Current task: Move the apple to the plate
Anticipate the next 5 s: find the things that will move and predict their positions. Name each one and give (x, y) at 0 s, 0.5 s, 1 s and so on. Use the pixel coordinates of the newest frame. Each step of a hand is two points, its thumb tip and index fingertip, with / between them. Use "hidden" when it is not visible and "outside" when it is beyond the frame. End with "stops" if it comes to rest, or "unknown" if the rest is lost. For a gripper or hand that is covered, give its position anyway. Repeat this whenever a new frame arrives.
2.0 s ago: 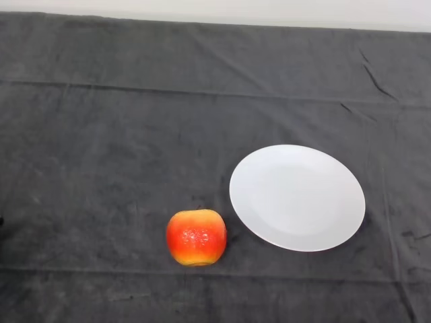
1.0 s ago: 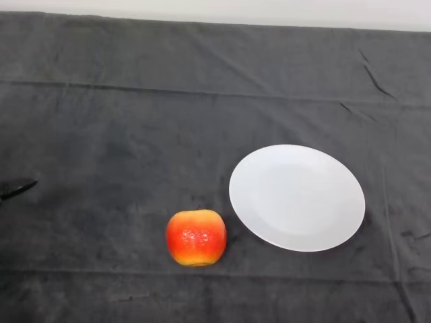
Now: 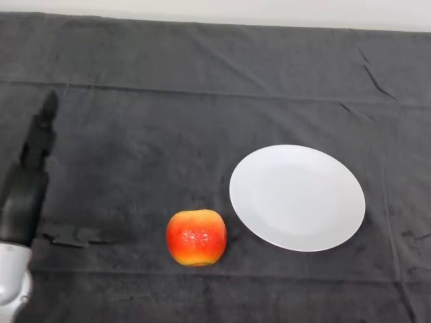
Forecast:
red and yellow apple: (197, 238) (197, 238) (197, 238) (197, 238) (201, 224) (212, 205) (219, 162) (253, 168) (275, 176) (281, 200) (288, 204)
black robot hand: (121, 240)/(53, 92) (151, 278)/(112, 129) (182, 293)/(156, 143) (207, 282)/(188, 133) (218, 254)/(226, 192) (228, 233)/(239, 173) (236, 192)/(246, 130) (269, 196)/(281, 136) (290, 205)/(306, 145) (296, 229)/(313, 172) (298, 238)/(317, 162)

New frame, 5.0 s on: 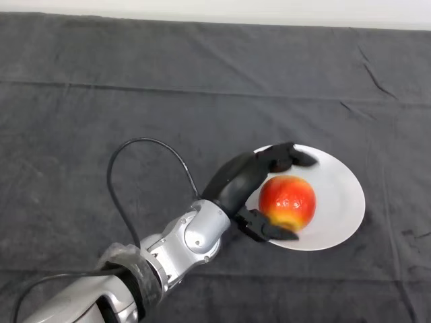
black robot hand: (298, 238)/(317, 162) (286, 250)/(295, 112) (243, 207)/(234, 66) (181, 182)/(135, 24) (82, 163)/(0, 24) (17, 159)/(0, 34) outside outside outside outside outside

